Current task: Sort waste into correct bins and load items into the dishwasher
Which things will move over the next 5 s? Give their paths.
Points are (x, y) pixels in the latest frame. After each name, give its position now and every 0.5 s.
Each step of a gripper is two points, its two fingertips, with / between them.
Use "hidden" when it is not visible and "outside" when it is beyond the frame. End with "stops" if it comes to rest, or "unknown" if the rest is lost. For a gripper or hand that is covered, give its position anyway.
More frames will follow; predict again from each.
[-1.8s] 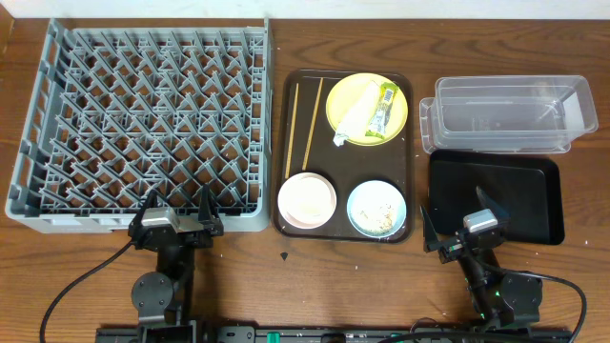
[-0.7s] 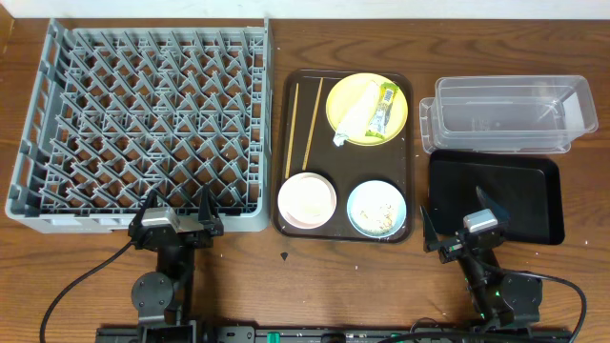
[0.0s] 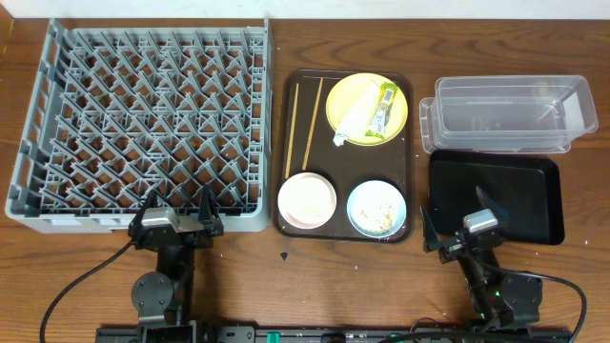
crumpled white napkin: (356, 113) (356, 113) (356, 113) (356, 113) (356, 113) (356, 113) (354, 114) (352, 115) (432, 92) (474, 113) (483, 118)
robot's left gripper: (155, 191)/(204, 187) (168, 187)/(218, 189) (175, 171)/(226, 179) (179, 163)/(228, 165) (189, 171)/(236, 174) (191, 177)/(237, 179) stops
robot's right gripper: (423, 206)/(475, 189) (418, 208)/(468, 188) (428, 181)/(485, 153) (406, 133)/(449, 112) (360, 140)/(401, 137) (337, 107)/(366, 113) (343, 108)/(365, 117) (354, 114)/(354, 114) (444, 85)/(444, 85) (480, 84)/(503, 107) (377, 93)/(408, 96)

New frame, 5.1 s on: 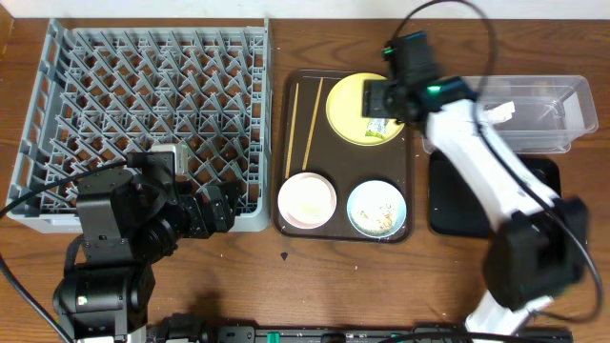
green and yellow snack wrapper: (382, 111) (380, 111) (429, 79) (448, 85) (461, 101) (473, 117) stops
white cup: (308, 199) (308, 199) (308, 199) (308, 199) (308, 199) (308, 199) (314, 200) (323, 183) (321, 161) (299, 173) (280, 183)
robot's left gripper: (193, 181)/(238, 183) (193, 181)/(238, 183) (193, 181)/(238, 183) (193, 181)/(238, 183) (193, 181)/(238, 183) (194, 189)/(239, 189) (199, 192)/(242, 190) (201, 187)/(244, 187) (244, 159)/(271, 172) (270, 178)/(278, 195) (272, 183)/(276, 197)
robot's right gripper: (367, 98)/(398, 99) (374, 110)/(385, 110) (404, 89)/(404, 89) (468, 83)/(485, 102) (429, 102)/(455, 111) (334, 180)/(353, 173) (328, 193)/(339, 189) (347, 187)/(347, 187) (328, 150)/(328, 150) (304, 160)/(304, 160) (287, 164)/(287, 164)

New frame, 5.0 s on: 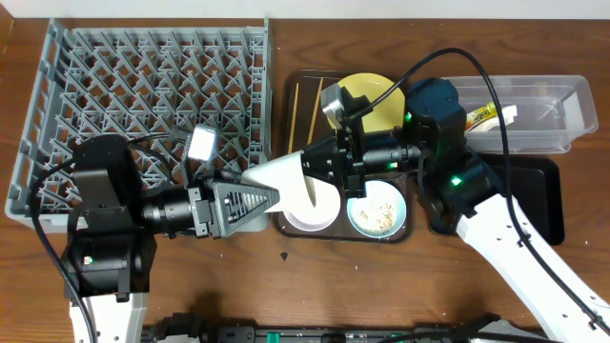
white cup: (280, 183) (271, 177) (202, 169) hidden (156, 197) (157, 197) (158, 197) hidden hidden hidden hidden
light blue bowl: (376, 209) (376, 209) (376, 209) (376, 209) (376, 209) (376, 209) (376, 209) (376, 209) (381, 211) (392, 204) (397, 199)
rice and food scraps: (378, 213) (378, 213) (378, 213) (378, 213) (378, 213) (378, 213) (378, 213) (378, 213) (382, 215) (393, 209) (399, 203)
robot's left gripper: (272, 183)/(276, 197) (268, 177)/(275, 187) (202, 168)/(223, 160) (123, 198)/(151, 177) (127, 198)/(156, 177) (131, 190)/(169, 163) (158, 172)/(205, 165) (185, 178)/(232, 180) stops
robot's right gripper: (287, 164)/(287, 164) (291, 168)/(297, 140) (338, 166)/(360, 159) (335, 176)/(361, 166) (332, 178)/(359, 167) (334, 181)/(360, 170) (340, 202)/(370, 194) (342, 200)/(360, 197) (351, 200)/(363, 201) (364, 202)/(364, 202) (369, 194)/(375, 194)

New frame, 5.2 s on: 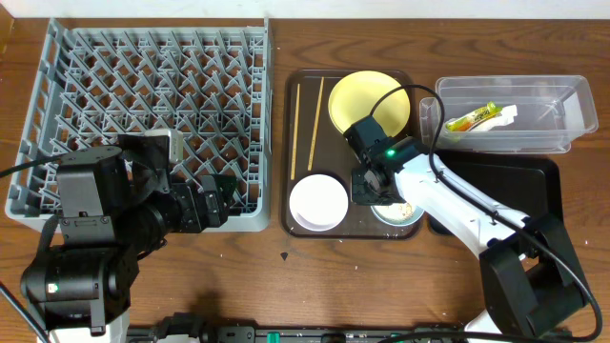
light blue bowl: (396, 198) (396, 199) (419, 190) (458, 175) (471, 170) (479, 173) (478, 179) (469, 186) (457, 196) hidden hidden
rice and food scraps: (398, 203) (398, 203) (423, 197) (465, 188) (474, 196) (483, 210) (482, 212) (480, 211) (482, 206) stops
robot's left gripper: (187, 178)/(233, 180) (187, 178)/(233, 180) (185, 178)/(236, 180) (185, 178)/(236, 180) (185, 178)/(236, 180) (185, 178)/(236, 180) (185, 178)/(236, 180) (185, 178)/(236, 180) (185, 178)/(236, 180) (185, 178)/(236, 180) (209, 154)/(256, 157)
robot's right gripper: (369, 194)/(374, 194) (369, 200)/(369, 200) (377, 180)/(377, 180) (449, 161)/(449, 161) (473, 163)/(473, 163) (482, 167)/(482, 167) (480, 170)/(480, 170) (478, 175)/(478, 175) (412, 184)/(412, 184) (368, 192)/(368, 192) (380, 159)/(411, 155)

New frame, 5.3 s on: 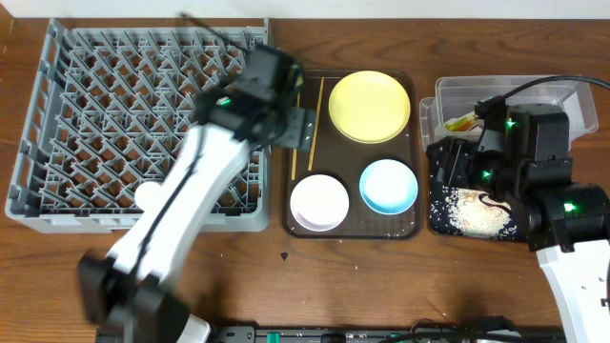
wooden chopstick: (315, 124) (315, 124) (315, 125) (310, 113) (274, 112) (253, 123) (256, 135) (257, 142) stops
wooden chopstick: (295, 131) (295, 131) (295, 131) (295, 131) (295, 131) (295, 131) (295, 131) (297, 131) (301, 132) (305, 135) (287, 121)
robot's left gripper: (264, 117)/(307, 128) (301, 114)/(324, 121) (310, 130)/(319, 132) (313, 134)/(314, 134) (263, 110)/(265, 110) (247, 128)/(254, 129) (279, 103)/(291, 104) (297, 123)/(309, 125) (297, 130)/(308, 133) (305, 134)/(309, 134) (299, 110)/(301, 110)

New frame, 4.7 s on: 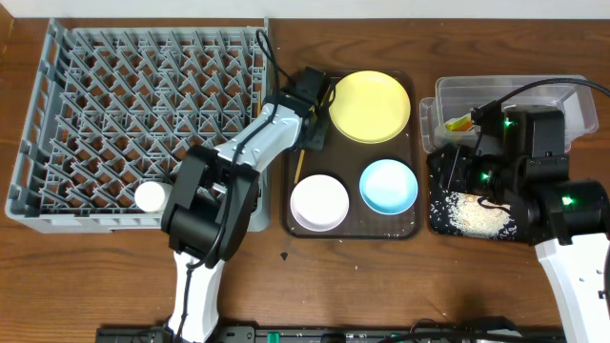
light blue bowl: (388, 187) (388, 187) (388, 187) (388, 187) (388, 187) (388, 187) (378, 181) (342, 143) hidden (171, 112) (178, 113)
wooden chopstick: (307, 136) (274, 111) (262, 126) (250, 140) (248, 143) (248, 143) (248, 143) hidden (248, 143) stops
robot's left gripper: (305, 137)/(307, 137) (268, 103)/(270, 104) (243, 128)/(254, 128) (281, 122)/(303, 125) (345, 151)/(367, 160) (364, 180)/(372, 184) (361, 178)/(362, 179) (283, 123)/(284, 123) (171, 107)/(173, 107) (159, 107)/(160, 108) (178, 108)/(179, 108)

